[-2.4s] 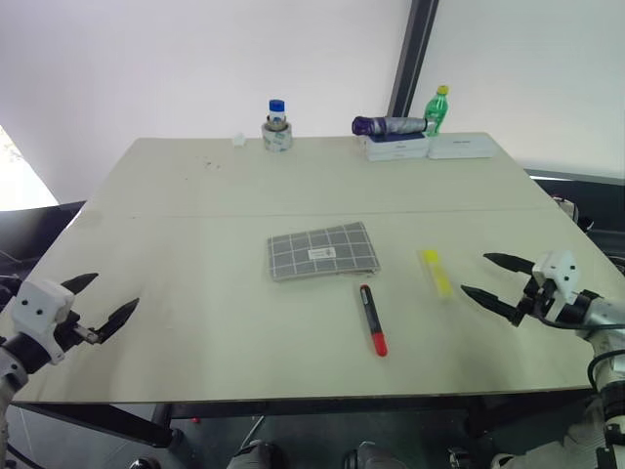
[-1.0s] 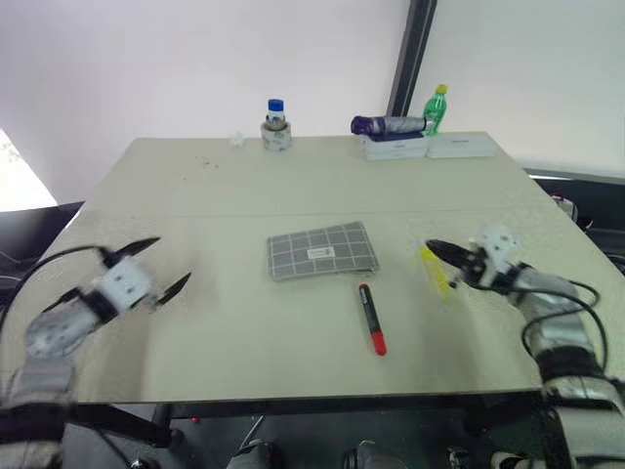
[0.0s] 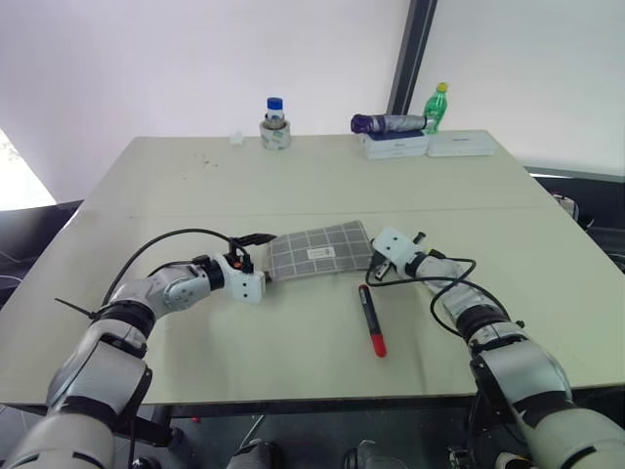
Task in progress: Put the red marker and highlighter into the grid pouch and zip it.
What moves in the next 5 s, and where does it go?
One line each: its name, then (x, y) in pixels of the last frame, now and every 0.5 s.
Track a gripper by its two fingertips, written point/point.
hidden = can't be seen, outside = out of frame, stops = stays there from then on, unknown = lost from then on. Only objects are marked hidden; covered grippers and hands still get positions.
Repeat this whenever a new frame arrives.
gray grid pouch: (322, 251) (315, 250) (305, 246) (299, 234) (297, 230) (304, 240) (310, 254) (307, 257) (305, 251) (299, 244) (292, 249)
left gripper: (276, 236)/(274, 278) (285, 259)/(282, 266) (272, 255)/(271, 263) (265, 243)/(265, 252) (262, 238)/(263, 247) (271, 249)/(271, 258) (278, 255)/(278, 264) (274, 260)/(275, 268) (274, 256)/(275, 265) (267, 249)/(268, 258) (256, 256)/(258, 265)
right gripper: (374, 240)/(358, 267) (366, 241)/(353, 267) (379, 197)/(355, 221) (362, 223)/(335, 237) (345, 238)/(331, 243) (314, 250)/(310, 254) (278, 270)/(275, 274) (268, 275)/(265, 280) (274, 267)/(262, 295) (342, 251)/(324, 280) (436, 275)/(402, 286)

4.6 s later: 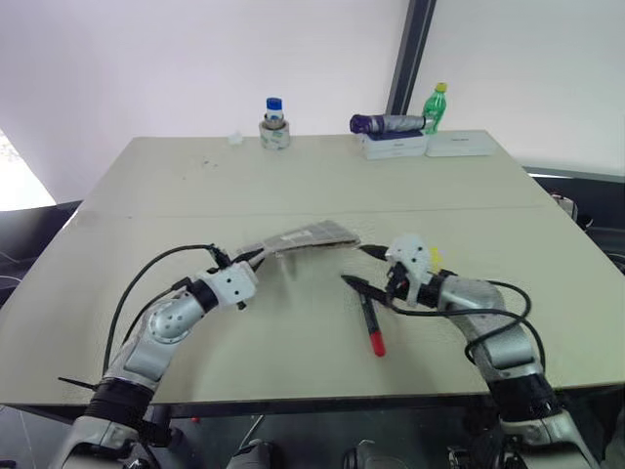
gray grid pouch: (298, 242) (290, 251) (292, 251) (292, 251) (295, 247) (299, 247) (311, 255) (316, 253) (314, 251) (307, 252) (300, 253)
yellow highlighter: (437, 274) (437, 274) (437, 274) (439, 274) (378, 267) (361, 268) (353, 267) (332, 270) (320, 258) hidden hidden
left gripper: (265, 248)/(267, 257) (254, 258)/(256, 267) (258, 260)/(260, 269) (259, 260)/(261, 269) (261, 253)/(263, 262) (264, 253)/(266, 262) (276, 263)/(276, 272) (286, 267)/(285, 277) (279, 258)/(280, 267) (273, 259)/(274, 268) (267, 260)/(268, 269)
right gripper: (358, 247)/(340, 276) (455, 281)/(417, 289) (455, 271)/(431, 272) (443, 271)/(433, 274) (383, 262)/(372, 277) (365, 263)/(356, 278) (355, 261)/(347, 276) (318, 256)/(316, 276) (320, 224)/(307, 268) (352, 256)/(330, 290) (384, 288)/(354, 312)

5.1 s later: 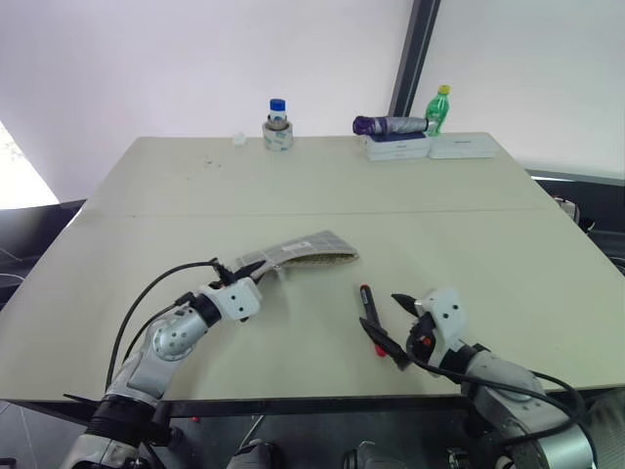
gray grid pouch: (299, 253) (296, 251) (298, 252) (311, 259) (320, 264) (328, 270) (336, 269) (336, 266) (334, 265) (334, 265) (323, 272)
black marker with red cap: (373, 320) (374, 318) (379, 306) (360, 293) (346, 282) (333, 270) (335, 265) (337, 265) (335, 265) hidden hidden
left gripper: (266, 260)/(267, 269) (262, 253)/(264, 262) (265, 255)/(267, 264) (280, 260)/(281, 269) (291, 264)/(291, 273) (298, 266)/(298, 275) (299, 259)/(299, 268) (302, 259)/(302, 268) (300, 262)/(300, 271) (296, 268)/(295, 278) (252, 251)/(270, 289)
right gripper: (391, 294)/(358, 317) (383, 305)/(357, 328) (379, 299)/(372, 308) (357, 284)/(351, 297) (338, 272)/(334, 288) (331, 253)/(327, 279) (334, 270)/(320, 299) (318, 286)/(305, 301) (307, 275)/(303, 278) (395, 278)/(392, 281) (405, 255)/(384, 278)

